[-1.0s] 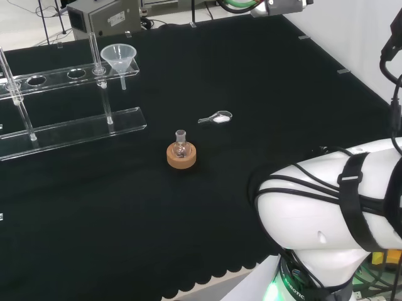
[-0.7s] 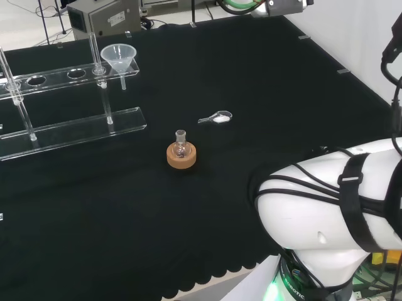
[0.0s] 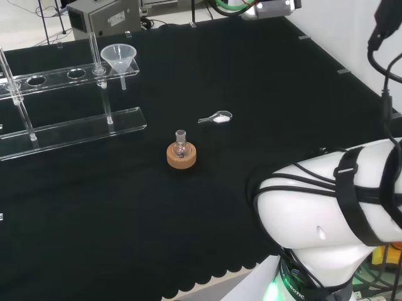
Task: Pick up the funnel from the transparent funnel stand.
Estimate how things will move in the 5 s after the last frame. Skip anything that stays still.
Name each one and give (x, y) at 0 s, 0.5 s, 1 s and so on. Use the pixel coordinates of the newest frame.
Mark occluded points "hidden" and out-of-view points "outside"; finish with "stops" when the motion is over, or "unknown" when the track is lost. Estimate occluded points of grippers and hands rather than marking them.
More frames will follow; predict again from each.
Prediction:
robot's hand: outside outside outside outside (131, 8) (114, 25) (108, 35) (104, 45) (104, 50) (107, 50) (108, 51)

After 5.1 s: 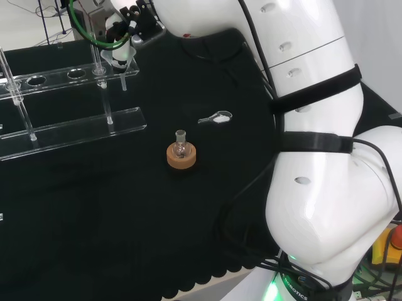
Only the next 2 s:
translucent plastic funnel: (119, 63) (120, 63) (121, 57) (122, 41) (118, 11)
robot's hand: (108, 51) (109, 53) (115, 52) (116, 37) (112, 3)

